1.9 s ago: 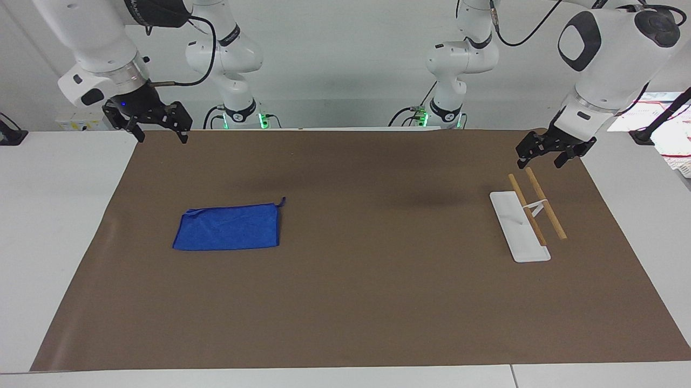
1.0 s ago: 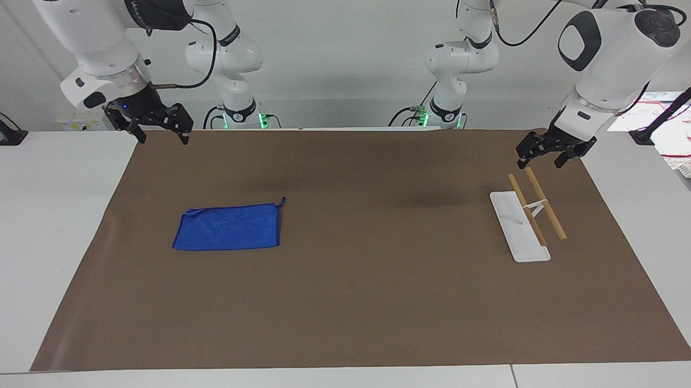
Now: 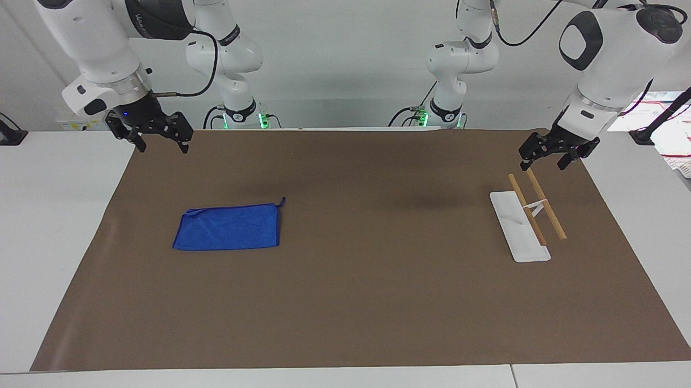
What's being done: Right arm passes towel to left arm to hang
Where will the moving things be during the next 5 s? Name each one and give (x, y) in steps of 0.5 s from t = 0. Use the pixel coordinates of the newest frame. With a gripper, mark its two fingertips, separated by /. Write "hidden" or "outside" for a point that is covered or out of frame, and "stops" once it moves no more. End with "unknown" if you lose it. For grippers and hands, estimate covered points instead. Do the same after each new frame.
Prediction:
blue towel: (229, 227) (229, 227) (229, 227) (229, 227) (229, 227) (232, 229) (238, 227) (263, 212) (330, 194) (385, 179) (417, 169)
left gripper: (142, 152)/(185, 153) (166, 187)/(205, 187) (187, 214)/(222, 213) (192, 229)/(226, 226) (198, 231)/(227, 227) (210, 229)/(218, 228) (217, 216)/(221, 215) (255, 194)/(260, 193) (324, 181)/(327, 179) (380, 168)/(384, 165) (413, 157)/(416, 153)
right gripper: (524, 170)/(561, 169) (524, 170)/(561, 169) (525, 170)/(562, 169) (526, 171)/(563, 170) (526, 171)/(563, 170) (526, 171)/(564, 170) (526, 171)/(564, 170) (524, 172)/(561, 170) (513, 173)/(548, 171) (491, 174)/(512, 175) (454, 176)/(458, 180)

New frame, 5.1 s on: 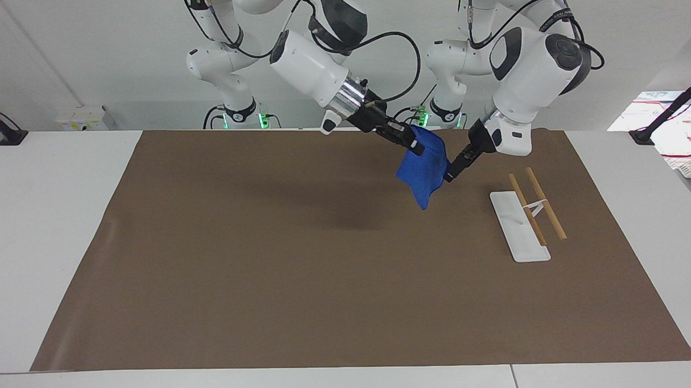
blue towel: (423, 167) (421, 168) (423, 167) (422, 168) (422, 167) (422, 167) (425, 175) (428, 199) (465, 209) (509, 216) (529, 207)
left gripper: (419, 154)/(422, 150) (418, 155)/(421, 151) (419, 155)/(422, 151) (419, 155)/(422, 151) (419, 156)/(422, 152) (419, 156)/(422, 152) (410, 160)/(418, 157) (382, 173)/(405, 173) (307, 211)/(337, 209) (227, 209)/(265, 210) (176, 177)/(217, 181)
right gripper: (446, 177)/(449, 181) (445, 157)/(446, 179) (444, 157)/(449, 187) (442, 164)/(446, 187) (443, 177)/(445, 183) (446, 180)/(448, 185) (449, 182)/(451, 186) (455, 183)/(458, 186) (488, 192)/(492, 194) (536, 195)/(541, 197) (566, 186)/(571, 188)

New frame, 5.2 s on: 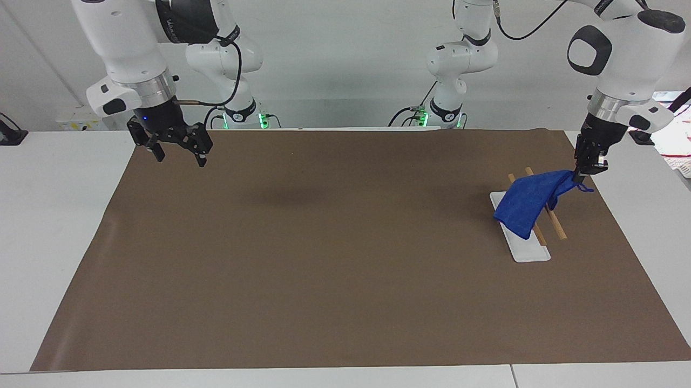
blue towel: (533, 202) (551, 205) (548, 214) (540, 216) (532, 218) stops
left gripper: (161, 161)/(202, 166) (140, 147)/(181, 152) stops
right gripper: (575, 181)/(580, 182) (610, 186)/(614, 187) (607, 213)/(611, 215) (605, 220)/(613, 229) (602, 207)/(615, 232) (590, 215)/(598, 228) (549, 215)/(555, 218) (521, 197)/(540, 195) (509, 180)/(543, 173) (503, 174)/(539, 169) (503, 172)/(540, 170)

